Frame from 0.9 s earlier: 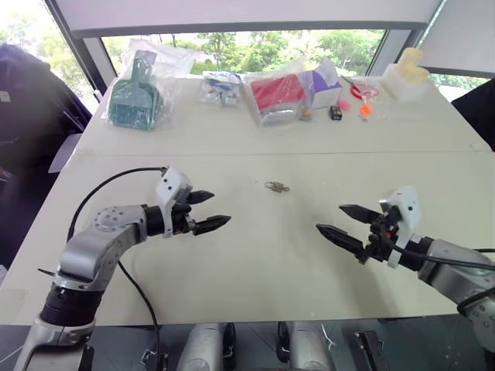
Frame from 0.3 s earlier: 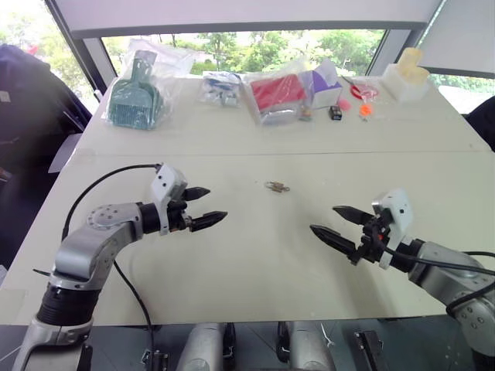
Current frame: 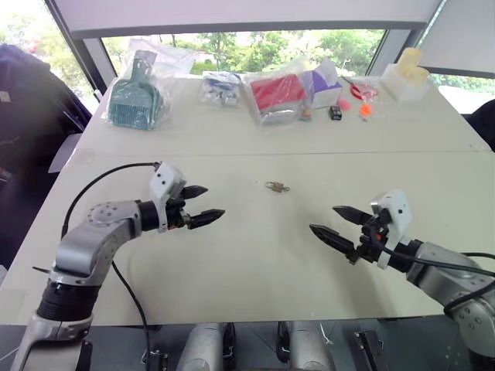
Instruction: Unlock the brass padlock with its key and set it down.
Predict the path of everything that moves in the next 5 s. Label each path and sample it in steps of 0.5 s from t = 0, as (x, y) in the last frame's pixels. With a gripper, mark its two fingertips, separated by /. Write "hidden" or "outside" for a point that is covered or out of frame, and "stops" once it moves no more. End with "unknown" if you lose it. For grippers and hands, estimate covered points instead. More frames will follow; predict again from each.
brass padlock: (275, 186) (280, 187) (281, 187) (282, 191) (283, 191) (282, 192) (279, 188) (276, 196) (285, 175) (294, 165) (299, 161)
small silver key: (286, 189) (291, 190) (291, 190) (292, 188) (291, 189) (290, 189) (288, 185) (285, 194) (299, 173) (309, 162) (315, 159)
left gripper: (209, 189)/(226, 211) (232, 164)/(243, 186) (272, 175)/(282, 198) (280, 186)/(289, 210) (284, 180)/(295, 203) (283, 182)/(294, 196) (281, 183)/(287, 192) (278, 191)/(282, 200) (292, 169)/(293, 182) (301, 158)/(303, 173) (306, 153)/(308, 168)
right gripper: (309, 225)/(332, 208) (304, 232)/(329, 217) (318, 255)/(352, 247) (325, 252)/(364, 249) (318, 242)/(357, 241) (321, 233)/(358, 233) (321, 226)/(357, 226) (323, 210)/(353, 214) (316, 152)/(325, 158) (313, 152)/(319, 158) (312, 151)/(315, 157)

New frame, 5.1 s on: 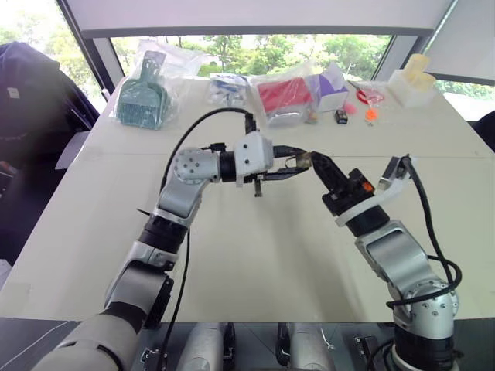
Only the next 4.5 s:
brass padlock: (299, 161) (303, 155) (308, 158) (314, 162) (312, 167) (310, 173) (309, 173) (308, 172) (308, 173) (292, 192)
small silver key: (316, 158) (319, 154) (326, 157) (335, 162) (332, 167) (329, 173) (329, 174) (328, 173) (327, 175) (306, 192)
left gripper: (307, 152)/(309, 168) (312, 145)/(312, 162) (318, 149)/(316, 165) (325, 154)/(321, 171) (319, 146)/(315, 174) (311, 134)/(308, 176) (304, 129)/(306, 169) (301, 132)/(304, 169) (290, 136)/(295, 171) (257, 178)/(266, 205)
right gripper: (312, 151)/(314, 157) (319, 143)/(318, 153) (315, 151)/(318, 161) (311, 161)/(317, 170) (309, 164)/(314, 172) (308, 169)/(312, 175) (307, 169)/(311, 176) (306, 169)/(310, 176) (306, 170)/(309, 177) (291, 190)/(294, 195)

